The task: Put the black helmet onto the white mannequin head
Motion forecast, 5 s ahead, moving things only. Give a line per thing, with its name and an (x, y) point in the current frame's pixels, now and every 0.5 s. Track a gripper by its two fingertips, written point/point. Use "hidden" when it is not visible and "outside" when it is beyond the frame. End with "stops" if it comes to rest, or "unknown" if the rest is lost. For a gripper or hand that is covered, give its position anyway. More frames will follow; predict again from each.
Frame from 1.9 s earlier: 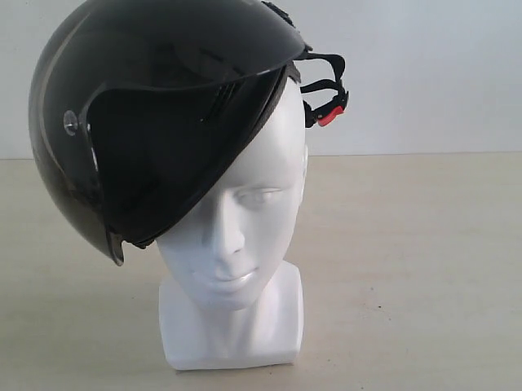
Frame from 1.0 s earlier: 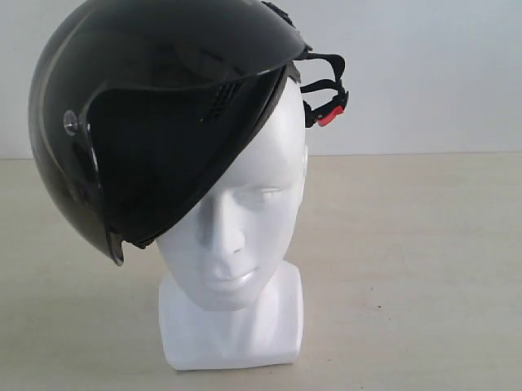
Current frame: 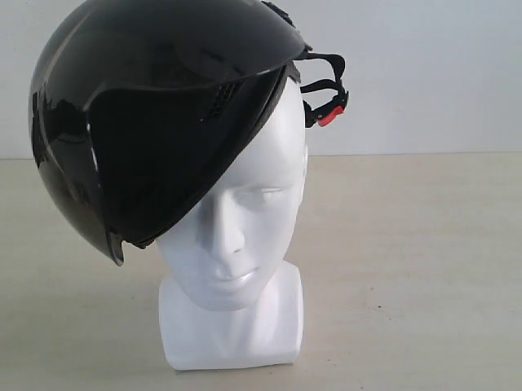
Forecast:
black helmet with tinted visor: (166, 112) (166, 112) (166, 112) (166, 112) (166, 112) (167, 112) (168, 110) (171, 107) (183, 95) (196, 84) (207, 78)
robot's left gripper: outside/(0, 172) (69, 198)/(71, 196) (69, 180)/(71, 177) (48, 160)/(49, 158) (48, 161)/(50, 158) (50, 158)/(51, 156) (50, 158)/(51, 156) (50, 157)/(51, 154) (60, 116)/(61, 113) (75, 106)/(75, 103) (78, 84)/(78, 81)
robot's right gripper: outside outside (450, 63)/(486, 75) (380, 38)/(395, 55) (336, 60)/(355, 60) (317, 74)/(340, 66) (298, 61)/(322, 51) (319, 91)/(321, 91) (330, 126)/(332, 125) (346, 172)/(347, 171) (352, 204)/(354, 203)

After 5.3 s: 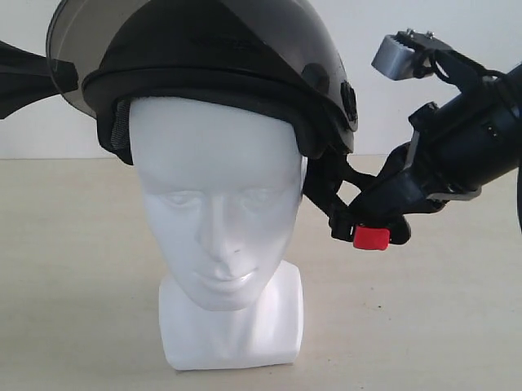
black helmet with tinted visor: (214, 75) (214, 75) (214, 75) (214, 75) (214, 75) (214, 75) (214, 75) (214, 77) (216, 80) (216, 85) (214, 89)
robot's left gripper: (78, 82)/(78, 79) (80, 83)/(80, 80) (81, 87)/(81, 84) (66, 50)/(65, 47) (91, 34)/(91, 31) (144, 32)/(144, 29) (152, 15)/(153, 12) (164, 2)/outside outside outside (115, 55)/(115, 51)
robot's right gripper: (353, 210)/(355, 209) (338, 210)/(365, 194) (344, 179)/(376, 165) (406, 70)/(416, 70) outside outside outside outside outside outside outside

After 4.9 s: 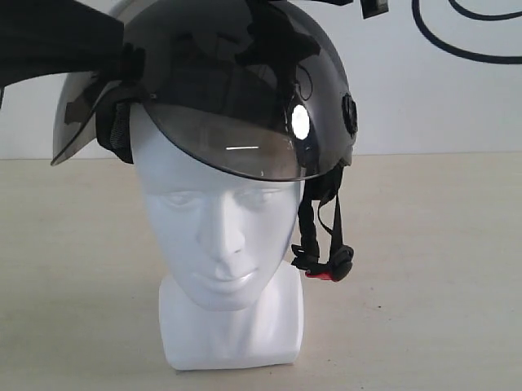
black helmet with tinted visor: (214, 89) (213, 89) (213, 88) (212, 87) (207, 86) (200, 85) (197, 85) (200, 86) (198, 86) (194, 86) (194, 90)
robot's left gripper: (119, 47)/(119, 43) (89, 47)/(90, 44) outside (71, 15)/(72, 12) outside outside outside outside outside outside outside
robot's right gripper: outside outside outside (363, 149)/(363, 149) (289, 190)/(289, 190) (282, 176)/(283, 176) (281, 144)/(281, 144) (315, 182)/(316, 182) (287, 186)/(287, 186) (272, 166)/(272, 166) (271, 130)/(271, 130)

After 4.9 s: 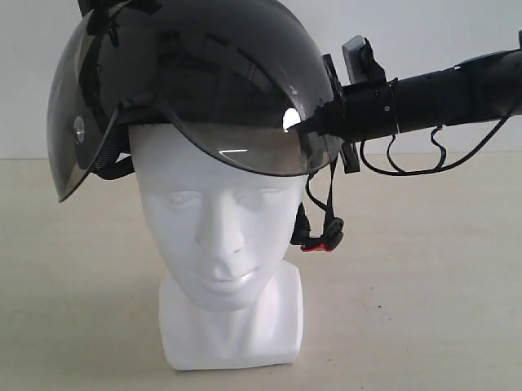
black helmet with tinted visor: (194, 88) (196, 99) (201, 109) stops
robot's right gripper: (269, 134)/(269, 135) (274, 109)/(274, 109) (301, 102)/(301, 102) (343, 86)/(368, 103) (348, 162)/(373, 155) (314, 181)/(340, 165) (318, 183)/(346, 165) (315, 187)/(339, 170) (309, 190)/(329, 174) (308, 192)/(330, 173) (299, 192)/(335, 155)

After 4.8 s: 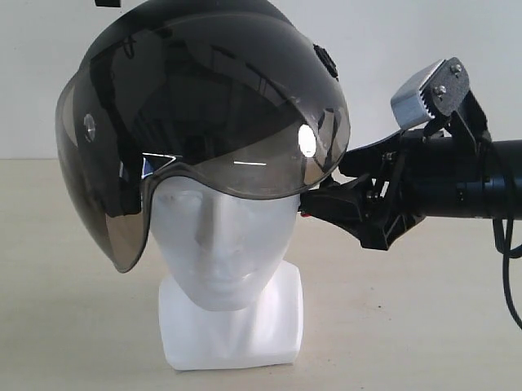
black helmet with tinted visor: (201, 109) (202, 109) (207, 109) (216, 109) stops
robot's left gripper: outside outside outside outside outside outside outside outside outside outside (119, 14)/(121, 12)
robot's right gripper: (300, 202)/(336, 165) (304, 152)/(319, 138) (319, 177)/(319, 176) (336, 205)/(336, 205) (321, 227)/(356, 201) (391, 172)/(413, 165) (397, 18)/(398, 18) outside outside outside (298, 11)/(299, 11)

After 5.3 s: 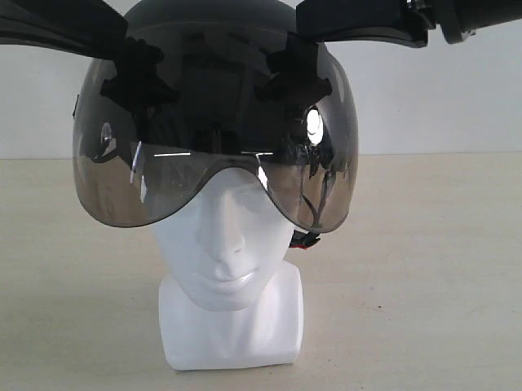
black helmet with tinted visor: (215, 112) (214, 115) (214, 116) (215, 120) (218, 126) (216, 130) (213, 136) (212, 137) (212, 138) (213, 140) (214, 143)
robot's left gripper: (120, 38)/(121, 36) (110, 2)/outside (116, 15)/(119, 14) (113, 40)/(115, 38) (113, 75)/(115, 74) (102, 97)/(104, 96) (80, 70)/(82, 68) (124, 24)/(126, 22) (128, 58)/(130, 57) (108, 95)/(110, 94) (106, 104)/(108, 103)
robot's right gripper: (293, 21)/(294, 21) (292, 30)/(292, 30) (292, 29)/(293, 30) (292, 32)/(292, 32) (286, 47)/(287, 47) (283, 57)/(283, 57) (267, 81)/(267, 81) (268, 79)/(269, 79) (271, 73)/(271, 73) (271, 75)/(272, 75) (269, 114)/(270, 114)

